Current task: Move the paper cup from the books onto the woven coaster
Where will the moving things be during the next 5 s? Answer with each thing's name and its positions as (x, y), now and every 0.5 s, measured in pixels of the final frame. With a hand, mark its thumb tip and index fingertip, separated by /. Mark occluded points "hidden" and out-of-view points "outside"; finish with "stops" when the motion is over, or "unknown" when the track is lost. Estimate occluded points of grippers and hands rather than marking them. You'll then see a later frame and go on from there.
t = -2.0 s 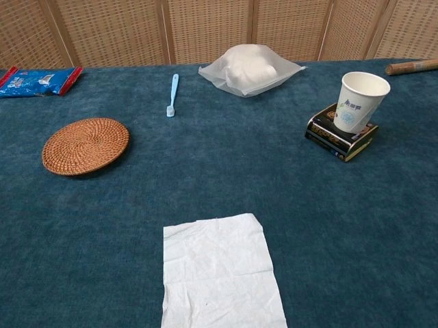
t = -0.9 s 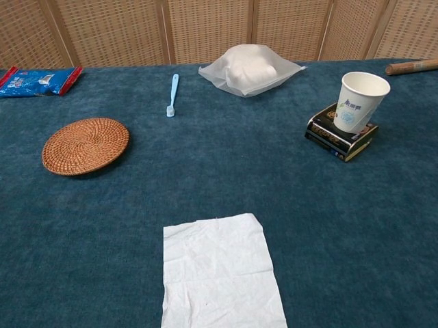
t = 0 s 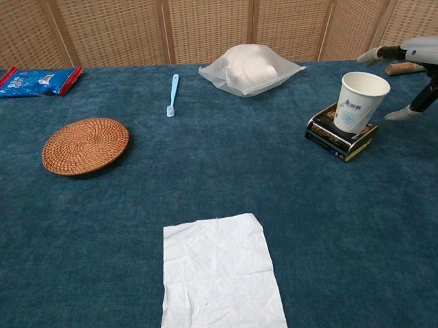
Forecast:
white paper cup: (359, 102) (358, 102) (358, 104) (346, 113) (289, 133) (247, 134) (235, 138) (223, 138) (221, 138) stops
right robot hand: (385, 118)/(357, 61) (366, 115)/(342, 64) (364, 118)/(345, 77) (352, 127)/(333, 85) (298, 148)/(275, 104) (254, 148)/(235, 107) (241, 155)/(224, 113) (234, 154)/(215, 111) (252, 157)/(223, 106) (322, 126)/(291, 71) (422, 74)/(400, 10)

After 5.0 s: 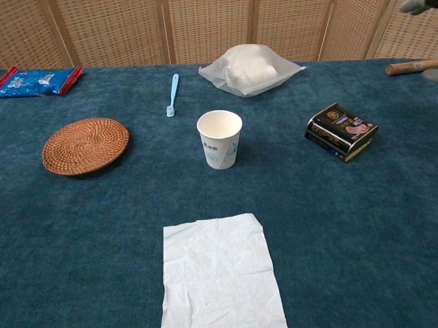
white paper cup: (220, 139) (220, 139) (220, 139) (220, 139) (220, 137) (216, 131) (137, 89) (36, 95) (24, 113) (68, 115) (63, 122)
left robot hand: outside (70, 133)/(110, 82) (157, 139)/(191, 95) (209, 148)/(240, 110) (224, 144)/(253, 112) (223, 134)/(250, 105) (142, 90)/(170, 57) (40, 95)/(67, 58) (28, 111)/(51, 77) (71, 115)/(92, 82) (70, 124)/(93, 82)

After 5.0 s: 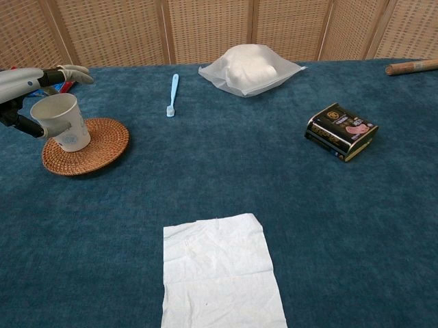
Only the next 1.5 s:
left robot hand: (70, 124)/(93, 82) (75, 122)/(101, 75) (49, 81)/(77, 27) outside

